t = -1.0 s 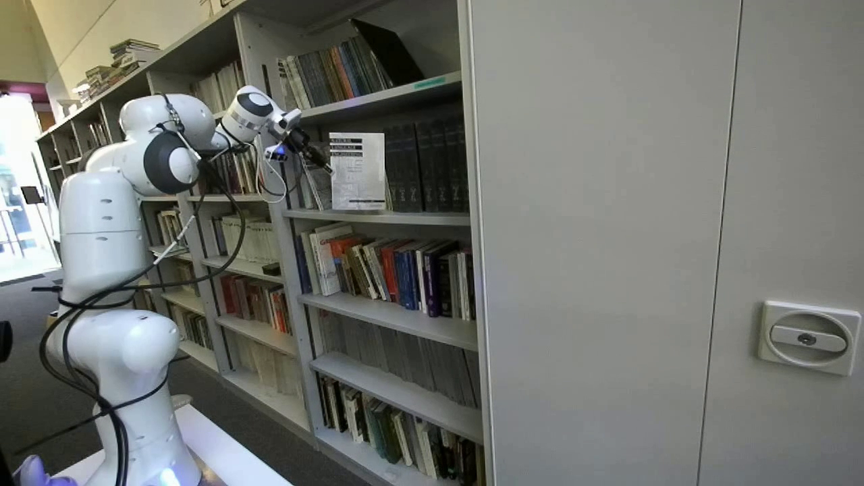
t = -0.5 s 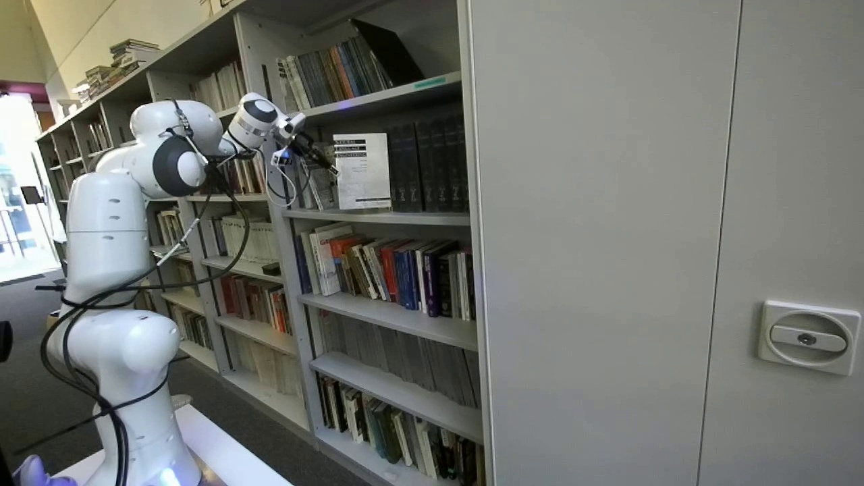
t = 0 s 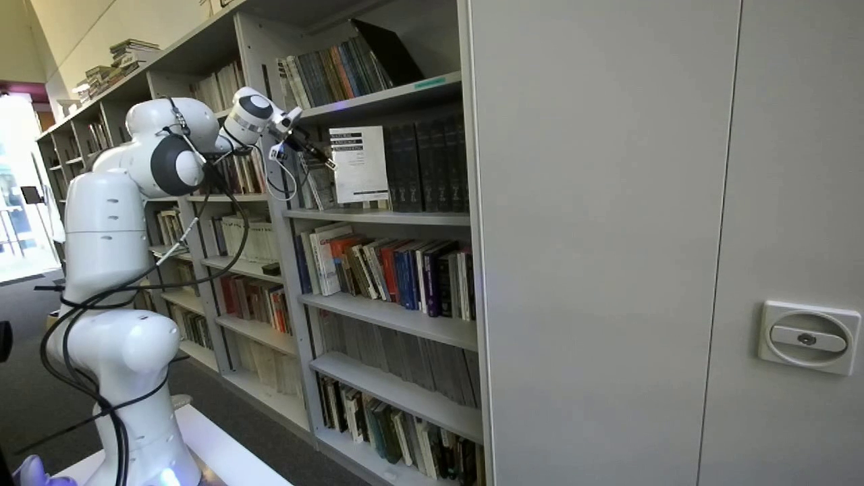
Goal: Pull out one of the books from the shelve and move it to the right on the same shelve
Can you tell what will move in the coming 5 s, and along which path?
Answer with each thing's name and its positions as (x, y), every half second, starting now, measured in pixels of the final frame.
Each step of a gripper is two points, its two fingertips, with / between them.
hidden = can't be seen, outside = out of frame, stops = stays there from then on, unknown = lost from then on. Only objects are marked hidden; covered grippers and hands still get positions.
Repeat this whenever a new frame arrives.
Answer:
white book: (359, 165) (355, 164) (352, 167) (356, 165) (360, 163) (365, 164) (372, 171) (379, 173) (386, 173) stops
gripper: (337, 167)/(337, 167) (333, 165)/(333, 165) (331, 169)/(330, 169) (335, 167)/(335, 167) (342, 163)/(342, 164) (347, 166)/(347, 167) (357, 172)/(357, 173) (365, 176)/(365, 176) (378, 175)/(378, 175) (381, 177)/(381, 178) (373, 173)/(376, 175)

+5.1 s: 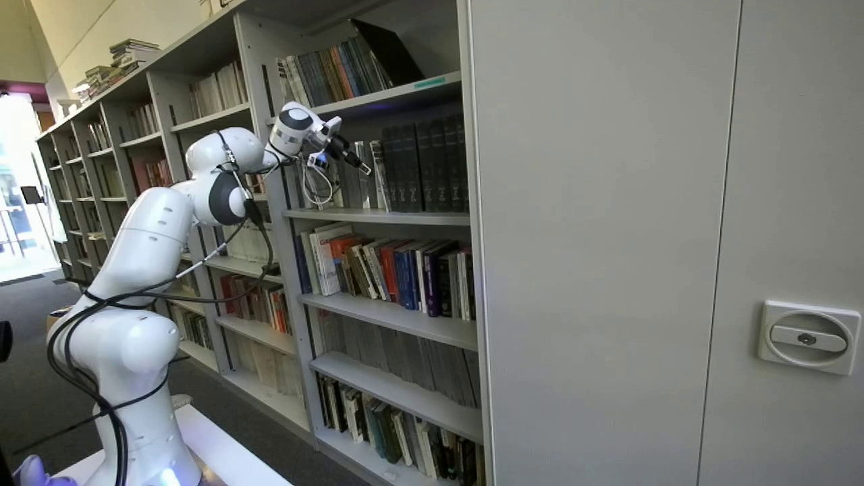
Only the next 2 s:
gripper: (370, 172)/(373, 174) (350, 170)/(356, 174) (333, 188)/(339, 191) (329, 189)/(331, 187) (329, 190)/(331, 187)

